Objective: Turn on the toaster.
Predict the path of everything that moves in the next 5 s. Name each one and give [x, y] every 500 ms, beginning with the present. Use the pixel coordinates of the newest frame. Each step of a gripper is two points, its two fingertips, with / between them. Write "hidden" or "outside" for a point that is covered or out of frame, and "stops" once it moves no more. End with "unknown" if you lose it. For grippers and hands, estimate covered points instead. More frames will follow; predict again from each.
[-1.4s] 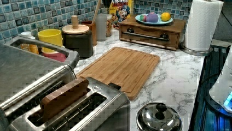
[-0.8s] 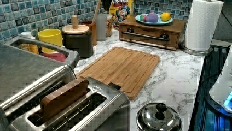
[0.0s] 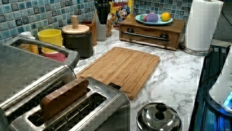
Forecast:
brown toy bread slice: [65, 100] [65, 100] [65, 100] [65, 100] [65, 100] [65, 100] [65, 101] [65, 101] [65, 102] [65, 105] [65, 113]
black robot gripper: [102, 24]/[104, 24] [105, 39]/[107, 38] [106, 48]/[108, 47] [113, 59]/[115, 59] [121, 72]/[123, 71] [119, 80]/[120, 79] [115, 85]/[117, 84] [116, 83]/[118, 82] [116, 85]/[118, 84] [116, 88]/[118, 86] [115, 104]/[117, 102]

